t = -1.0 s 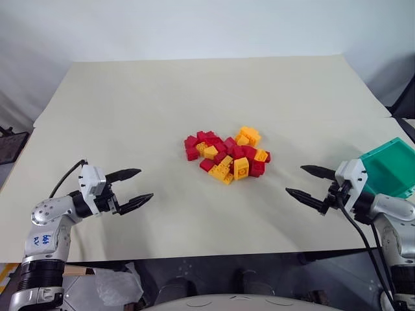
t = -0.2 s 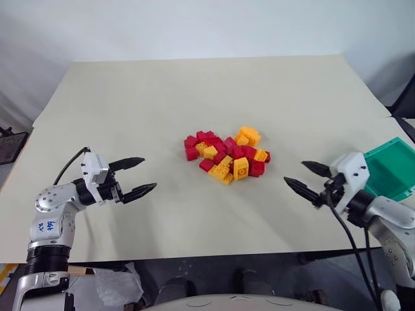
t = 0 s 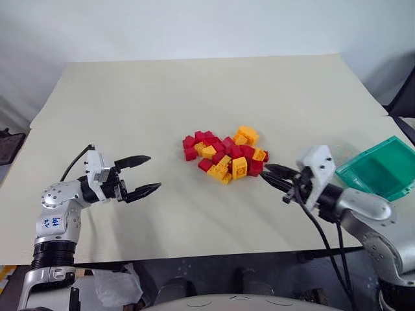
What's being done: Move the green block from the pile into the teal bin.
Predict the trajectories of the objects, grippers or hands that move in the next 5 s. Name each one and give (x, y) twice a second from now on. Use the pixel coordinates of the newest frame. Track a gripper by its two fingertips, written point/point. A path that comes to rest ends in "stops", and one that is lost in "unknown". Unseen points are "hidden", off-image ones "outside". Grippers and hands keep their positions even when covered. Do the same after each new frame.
green block: hidden hidden (239, 157) (236, 156) (235, 156) (233, 156) (234, 157) (235, 158) (273, 151) (322, 142) (380, 137)
long yellow block: (239, 168) hidden (247, 175) (248, 180) (247, 181) (245, 180) (245, 180) (245, 180) (247, 181) (249, 181) (251, 181)
square red block: (255, 168) hidden (275, 172) (278, 173) (278, 172) (276, 172) (276, 172) (276, 172) (278, 172) (280, 173) (282, 173)
wide red block: (248, 152) hidden hidden (250, 170) (248, 170) (247, 169) (248, 169) (248, 170) (250, 170) (253, 171) (255, 171)
small red block: (232, 167) hidden (236, 167) (234, 167) (233, 167) (231, 167) (232, 168) (233, 172) (234, 173) stops
left gripper: (152, 157)/(161, 184) (152, 151)/(161, 180) (153, 148)/(161, 176) (155, 142)/(164, 171) (159, 148)/(167, 176) (158, 150)/(168, 180) (156, 152)/(167, 181) (156, 150)/(167, 179) (166, 148)/(175, 178) (179, 145)/(186, 177) (196, 141)/(200, 175)
right gripper: (265, 165)/(259, 173) (224, 161)/(222, 163) (245, 152)/(244, 154) (241, 155)/(239, 158) (236, 150)/(237, 162) (230, 148)/(233, 160) (230, 151)/(235, 163) (232, 153)/(239, 165) (272, 146)/(274, 157) (323, 137)/(319, 149) (383, 130)/(373, 144)

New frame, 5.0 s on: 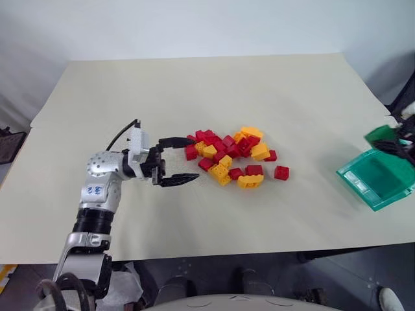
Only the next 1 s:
green block: (380, 137) (392, 164) (369, 172)
left gripper: (196, 141)/(200, 175) (223, 134)/(224, 168) (227, 130)/(229, 163)
right gripper: (383, 130)/(373, 144) (394, 159)/(385, 168) (392, 153)/(377, 168)

